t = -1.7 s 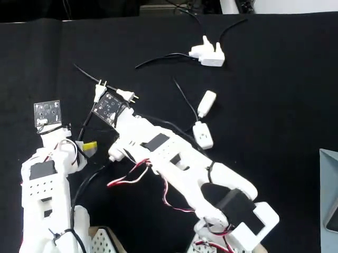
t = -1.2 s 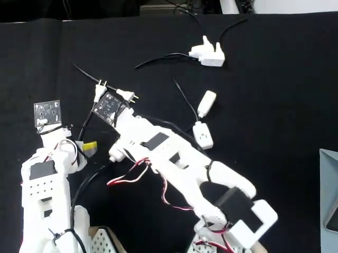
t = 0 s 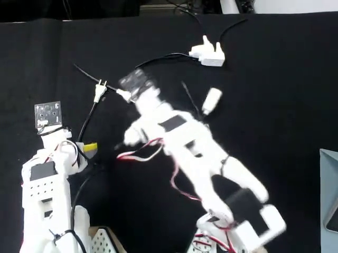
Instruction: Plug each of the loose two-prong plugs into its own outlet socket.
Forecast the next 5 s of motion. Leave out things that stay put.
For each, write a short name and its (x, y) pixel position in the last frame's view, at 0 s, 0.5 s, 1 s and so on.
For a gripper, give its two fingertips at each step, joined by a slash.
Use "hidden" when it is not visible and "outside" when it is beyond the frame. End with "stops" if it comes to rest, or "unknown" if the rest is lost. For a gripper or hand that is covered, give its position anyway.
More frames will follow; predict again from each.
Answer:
white outlet socket: (136, 134) (159, 110) (182, 86) (195, 72) stops
white outlet socket: (211, 101) hidden hidden hidden (219, 109) hidden hidden hidden hidden hidden (150, 150)
white outlet socket: (204, 135) (204, 134) (203, 133) (203, 133) (203, 133) (203, 133) (193, 149) (181, 170) (172, 170) (162, 170) (155, 175)
right gripper: (138, 130)/(146, 123) (162, 106)/(170, 101) (185, 81)/(194, 79) (200, 70)/(212, 68) (204, 79)/(220, 77) (202, 100)/(219, 98) (183, 121)/(198, 116) (160, 143)/(173, 134) (153, 148)/(166, 138) (147, 153)/(159, 141) (139, 165)/(151, 152)

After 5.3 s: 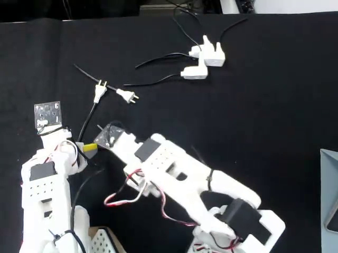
white two-prong plug: (127, 95) (127, 95) (127, 95) hidden hidden (158, 110) hidden hidden hidden hidden hidden
white two-prong plug: (100, 91) (100, 91) (100, 91) (100, 91) (104, 100) (107, 112) stops
left gripper: (97, 145)/(63, 148) (92, 143)/(58, 149) (84, 141)/(51, 151) stops
right gripper: (135, 180)/(146, 166) (138, 128)/(152, 117) (123, 109)/(135, 99) (119, 105)/(130, 95) (124, 113)/(132, 107) (144, 115)/(152, 109) (166, 122)/(175, 117) (185, 138)/(194, 134) (188, 143)/(197, 139) (185, 149)/(195, 145) (185, 151)/(195, 146)

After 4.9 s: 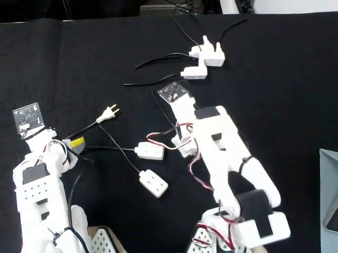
white two-prong plug: hidden (193, 150) (193, 151) (193, 151) (191, 152) (188, 149) (189, 151) (190, 153) (185, 142) (142, 135) (133, 142)
left gripper: (84, 139)/(51, 149) (84, 139)/(51, 149) (84, 139)/(51, 149) (84, 139)/(51, 149) (84, 139)/(51, 149) (84, 139)/(51, 149) (84, 139)/(51, 149) (84, 139)/(51, 149) (84, 139)/(51, 149) (89, 124)/(54, 135) (125, 121)/(88, 121)
right gripper: (184, 151)/(194, 146) (187, 151)/(200, 146) (187, 152)/(200, 147) (187, 152)/(200, 147) (187, 153)/(200, 148) (186, 153)/(196, 148) (186, 153)/(196, 148) (185, 153)/(195, 148) (182, 143)/(191, 139) (140, 142)/(148, 135) (131, 149)/(139, 141)

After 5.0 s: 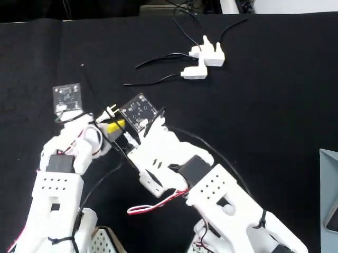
white outlet socket: hidden hidden (150, 151) (150, 151) (150, 151) (150, 151) (150, 148) hidden (152, 132) stops
white two-prong plug: (133, 142) hidden (152, 138) hidden hidden hidden hidden hidden hidden (164, 116) hidden
left gripper: (125, 121)/(88, 121) (133, 130)/(97, 127) (106, 132)/(69, 138) (116, 139)/(85, 136) (138, 148)/(114, 131) (152, 158)/(136, 134) (157, 156)/(145, 137) (158, 141)/(145, 128) (152, 137)/(128, 122) (118, 142)/(87, 137) (106, 145)/(73, 144)
right gripper: (131, 149)/(139, 141) (134, 150)/(142, 143) (145, 145)/(153, 138) (164, 135)/(174, 131) (185, 125)/(196, 123) (194, 121)/(205, 120) (197, 120)/(208, 119) (198, 119)/(208, 118) (194, 121)/(204, 119) (167, 123)/(177, 119) (151, 126)/(160, 120)

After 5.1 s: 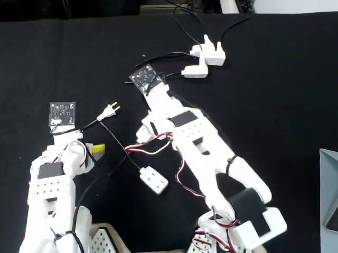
white outlet socket: (148, 131) (148, 133) (150, 131) (157, 125) (198, 83) (215, 87) stops
white two-prong plug: (108, 112) (108, 112) (108, 112) (108, 112) (108, 112) (108, 112) (108, 112) hidden hidden (129, 126) (131, 124)
left gripper: (105, 146)/(72, 144) (105, 146)/(72, 145) (105, 147)/(72, 145) (105, 147)/(72, 145) (99, 145)/(66, 147) (81, 142)/(50, 153) (67, 139)/(38, 156) stops
right gripper: (148, 127)/(157, 121) (148, 129)/(157, 123) (152, 128)/(160, 122) (160, 122)/(168, 116) (198, 80)/(211, 77) (173, 96)/(190, 89) (113, 121)/(126, 106) (99, 128)/(111, 113) (100, 121)/(113, 108) (114, 114)/(127, 102) (135, 99)/(151, 89)

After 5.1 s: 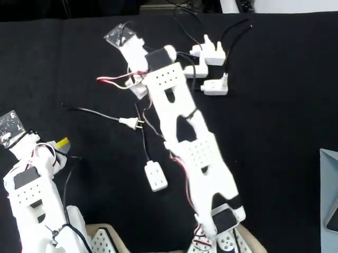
white two-prong plug: (131, 123) (131, 123) hidden hidden hidden hidden hidden hidden hidden (140, 117) (178, 123)
right gripper: (139, 95)/(156, 86) (134, 114)/(148, 103) (120, 140)/(133, 125) (120, 138)/(133, 123) (121, 135)/(133, 121) (121, 133)/(133, 119) (125, 132)/(135, 119) (128, 128)/(136, 118) (134, 124)/(141, 116) (139, 121)/(147, 114) (172, 124)/(181, 119)

